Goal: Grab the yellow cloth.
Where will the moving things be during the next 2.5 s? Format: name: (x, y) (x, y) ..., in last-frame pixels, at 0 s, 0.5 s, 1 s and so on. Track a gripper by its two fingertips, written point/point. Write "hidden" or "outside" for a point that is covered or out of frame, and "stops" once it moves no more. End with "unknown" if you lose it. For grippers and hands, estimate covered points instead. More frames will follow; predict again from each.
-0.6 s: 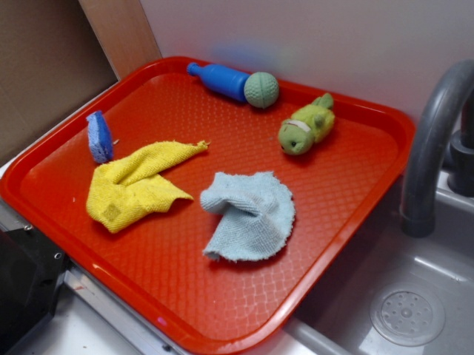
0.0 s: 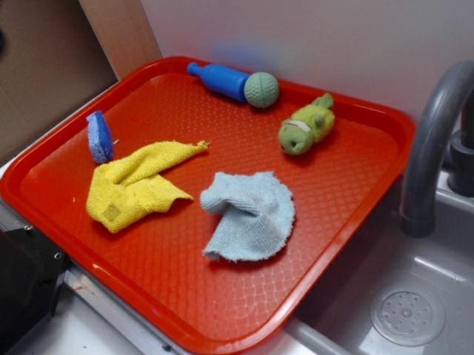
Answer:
yellow cloth: (136, 183) (136, 183) (137, 182) (139, 181) (109, 138) (78, 95)
robot's right gripper: outside/(8, 46) (83, 112)/(108, 138) (118, 160)/(139, 194) (129, 177)/(144, 202) (111, 170)/(120, 182) (60, 77)/(70, 80)

